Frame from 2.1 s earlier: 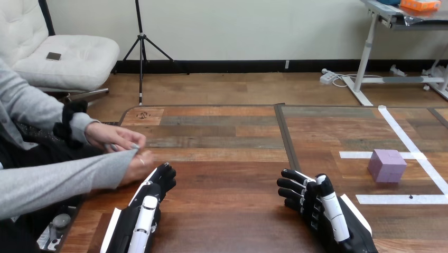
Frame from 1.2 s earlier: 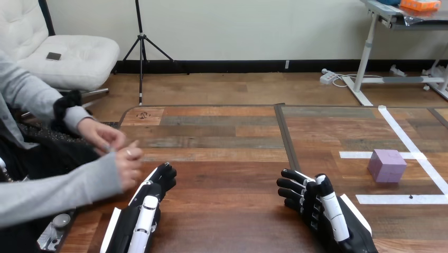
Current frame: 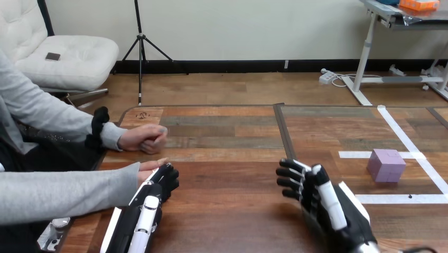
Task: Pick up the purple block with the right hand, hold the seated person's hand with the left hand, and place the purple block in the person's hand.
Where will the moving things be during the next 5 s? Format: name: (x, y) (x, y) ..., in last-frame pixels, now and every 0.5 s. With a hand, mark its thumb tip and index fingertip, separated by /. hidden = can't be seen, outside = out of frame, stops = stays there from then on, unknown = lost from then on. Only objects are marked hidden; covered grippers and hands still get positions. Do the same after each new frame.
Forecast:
right robot hand: (316, 166)/(280, 162) (312, 147)/(279, 145) (325, 128)/(293, 127) (338, 108)/(308, 110) (350, 90)/(323, 94) (362, 77)/(341, 85) (374, 64)/(359, 75) (380, 62)/(384, 77) (379, 80)/(400, 78) (370, 109)/(405, 93) (368, 122)/(409, 99)

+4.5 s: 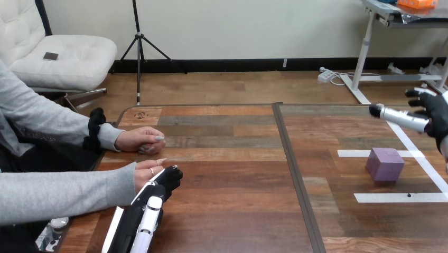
purple block: (386, 166) (386, 166) (386, 166) (386, 166) (386, 166) (385, 166) (377, 168) (370, 172) (367, 175) stops
right robot hand: (370, 109)/(405, 93) (368, 122)/(409, 99) (366, 135)/(411, 106) (365, 148)/(408, 115) (364, 161)/(402, 129) (359, 170)/(392, 140) (357, 178)/(386, 147) (354, 183)/(382, 152) (352, 186)/(378, 156) stops

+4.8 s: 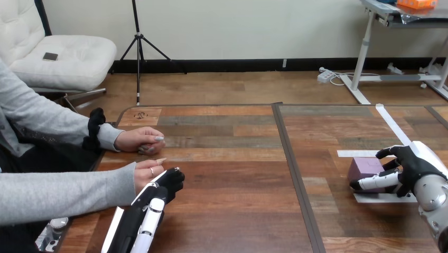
purple block: (367, 175) (367, 175) (366, 175) (366, 175) (365, 175) (365, 175) (365, 175) (365, 175) (361, 174) (353, 173) (344, 173)
left robot hand: (162, 189)/(178, 169) (161, 189)/(179, 170) (161, 189)/(180, 171) (161, 189)/(181, 172) (161, 189)/(181, 172) (161, 189)/(181, 172) (161, 189)/(182, 172) (161, 189)/(183, 173) stops
right robot hand: (350, 185)/(377, 156) (350, 184)/(380, 152) (349, 184)/(384, 148) (349, 184)/(387, 145) (349, 183)/(387, 143) (349, 183)/(387, 143) (350, 184)/(385, 145) (348, 187)/(376, 148) (342, 186)/(367, 149) (333, 185)/(354, 150) (324, 183)/(341, 151)

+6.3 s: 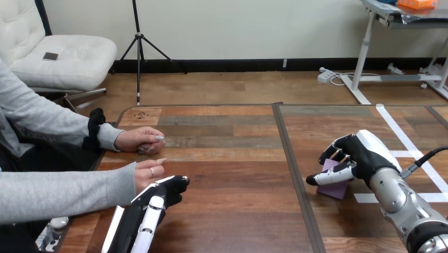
purple block: (335, 179) (335, 179) (335, 179) (335, 179) (335, 176) (335, 171) (333, 163) (330, 158) stops
left robot hand: (161, 187)/(188, 180) (161, 188)/(189, 182) (162, 188)/(191, 184) (163, 188)/(192, 185) (163, 188)/(192, 186) (161, 187)/(191, 185) (158, 186)/(188, 183) (162, 187)/(190, 180) (176, 188)/(196, 175) (200, 196)/(194, 152) (201, 192)/(186, 131)
right robot hand: (307, 180)/(320, 161) (306, 180)/(319, 161) (306, 181)/(319, 161) (306, 181)/(318, 161) (306, 179)/(318, 159) (307, 174)/(318, 153) (306, 168)/(315, 146) (302, 164)/(311, 140) stops

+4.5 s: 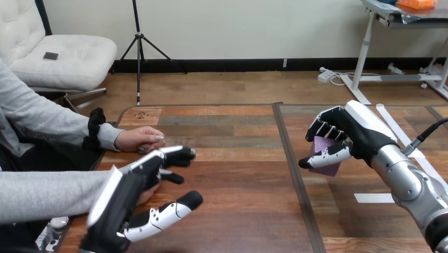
left robot hand: (200, 196)/(194, 152) (201, 192)/(186, 131) (196, 179)/(176, 109) (190, 175)/(170, 102) (185, 174)/(164, 99) (180, 182)/(159, 106) (175, 193)/(154, 115) (169, 203)/(149, 124) (162, 211)/(146, 138) (155, 219)/(143, 151) (150, 221)/(138, 156)

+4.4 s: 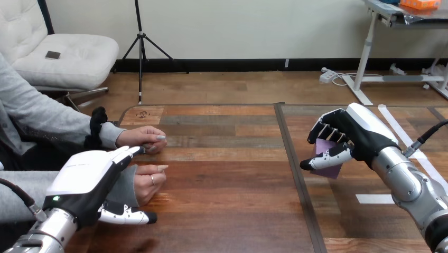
left robot hand: (156, 218)/(143, 150) (151, 220)/(139, 155) (147, 223)/(134, 160) (142, 223)/(129, 163) (138, 217)/(123, 159) (137, 214)/(123, 158) (134, 212)/(126, 158) (134, 211)/(128, 160) (131, 210)/(128, 163) (130, 209)/(126, 165) (130, 208)/(123, 166)
human hand (silver ring) on the right: (168, 166)/(165, 178) (168, 167)/(165, 178) (169, 167)/(166, 178) (170, 167)/(166, 178) (170, 169)/(167, 180) (173, 171)/(169, 181) (178, 173)/(172, 182) (180, 174)/(174, 183) stops

